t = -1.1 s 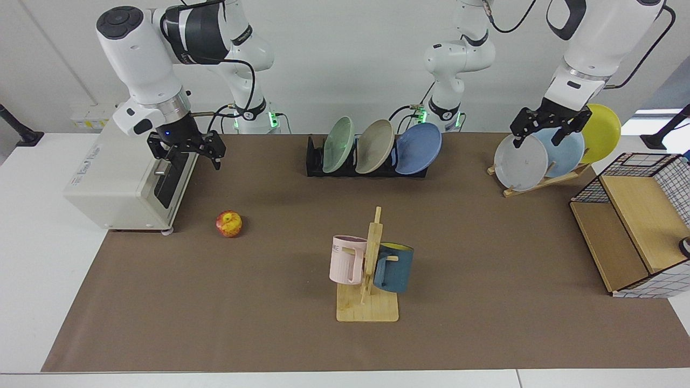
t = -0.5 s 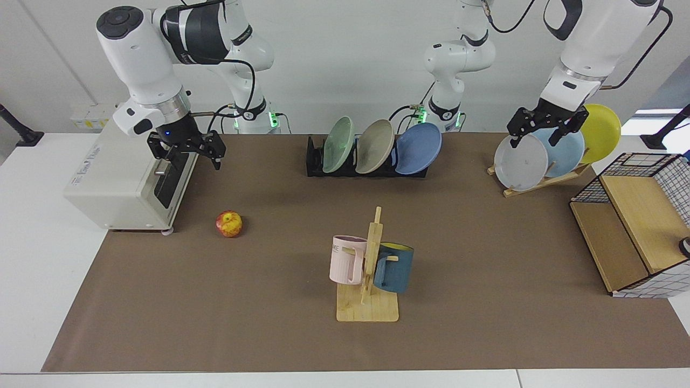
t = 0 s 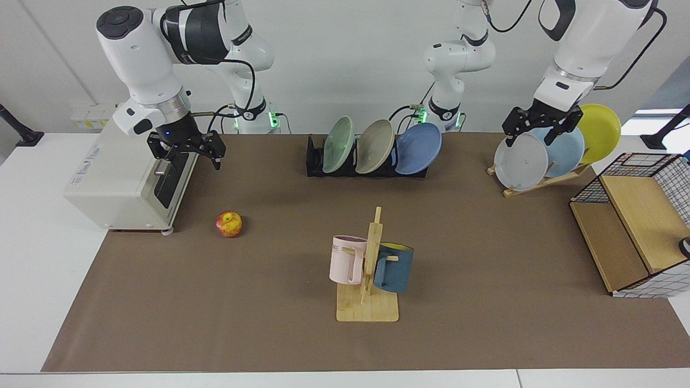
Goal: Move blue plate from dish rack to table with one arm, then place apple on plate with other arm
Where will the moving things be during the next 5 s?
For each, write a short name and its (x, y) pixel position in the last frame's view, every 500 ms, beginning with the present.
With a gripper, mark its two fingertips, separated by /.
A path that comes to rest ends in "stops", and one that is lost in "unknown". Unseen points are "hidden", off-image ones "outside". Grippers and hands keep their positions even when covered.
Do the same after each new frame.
blue plate: (417, 149) (417, 149) (417, 149) (417, 149) (417, 149) (418, 149) (425, 159) (444, 164) (441, 182) (366, 209) (361, 206)
red-yellow apple: (229, 224) (229, 224) (229, 224) (229, 224) (229, 224) (228, 224) (226, 225) (225, 228) (223, 224) (210, 191) (209, 188)
robot's left gripper: (508, 145)/(544, 144) (455, 142)/(488, 134) (434, 143)/(462, 132) (425, 153)/(450, 140) (435, 152)/(446, 147) (443, 150)/(447, 148) (453, 140)/(454, 140) (478, 152)/(479, 151) (458, 192)/(460, 191) (396, 203)/(398, 202) (390, 200)/(391, 200)
robot's right gripper: (181, 170)/(218, 169) (183, 169)/(220, 167) (205, 201)/(237, 199) (218, 221)/(247, 219) (219, 229)/(246, 227) (222, 231)/(244, 230) (219, 232)/(242, 231) (218, 233)/(243, 231) (211, 219)/(238, 216) (201, 196)/(229, 194) (202, 193)/(229, 191)

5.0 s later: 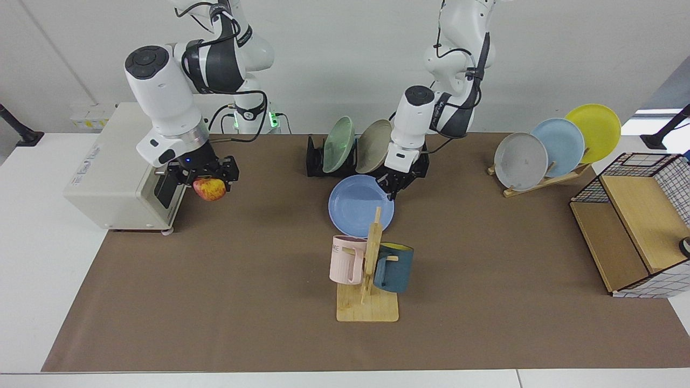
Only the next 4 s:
red-yellow apple: (209, 188) (209, 188) (217, 184) (280, 173) (333, 168) (349, 180) (357, 191) (357, 197) (357, 197)
robot's left gripper: (390, 200)/(391, 200) (388, 202)/(398, 200) (407, 208)/(433, 200) (457, 191)/(488, 183) (515, 151)/(549, 148) (511, 146)/(546, 144) stops
robot's right gripper: (202, 193)/(229, 191) (202, 193)/(230, 191) (209, 191)/(236, 189) (270, 178)/(295, 179) (323, 171)/(346, 174) (347, 184)/(369, 187) (346, 199)/(367, 203) (346, 195)/(373, 201) (310, 189)/(341, 193)

